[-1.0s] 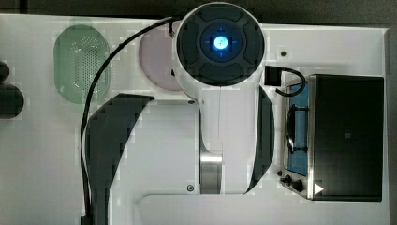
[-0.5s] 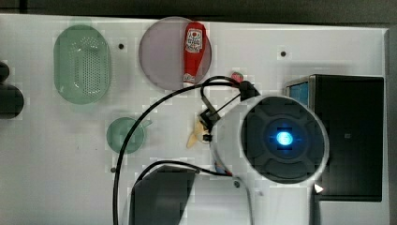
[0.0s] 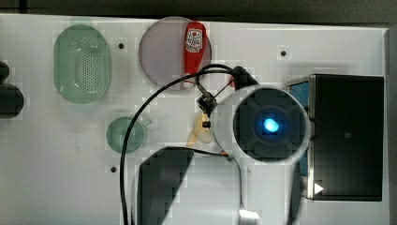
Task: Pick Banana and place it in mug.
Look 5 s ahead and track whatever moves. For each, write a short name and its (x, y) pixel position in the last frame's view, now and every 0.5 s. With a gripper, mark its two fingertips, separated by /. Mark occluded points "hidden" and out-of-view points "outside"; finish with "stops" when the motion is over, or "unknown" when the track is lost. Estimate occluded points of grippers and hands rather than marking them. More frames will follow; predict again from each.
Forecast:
peeled toy banana: (202, 129) hidden hidden hidden hidden hidden hidden hidden (135, 131) hidden hidden
robot gripper: (226, 146)/(249, 121) (213, 140)/(234, 119) (200, 134)/(218, 117) (196, 138)/(213, 122) (202, 133)/(209, 127) (205, 132)/(213, 125) (209, 129)/(219, 122) (151, 135)/(158, 126) (118, 139)/(124, 128) (119, 141)/(125, 126) (119, 143)/(127, 125)

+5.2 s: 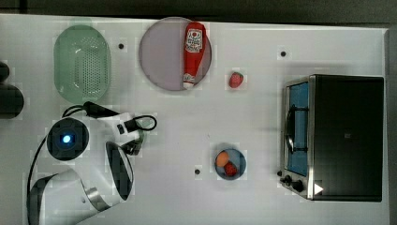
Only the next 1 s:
robot gripper: (120, 144)/(127, 125) (133, 125)/(159, 116) (143, 110)/(182, 110)

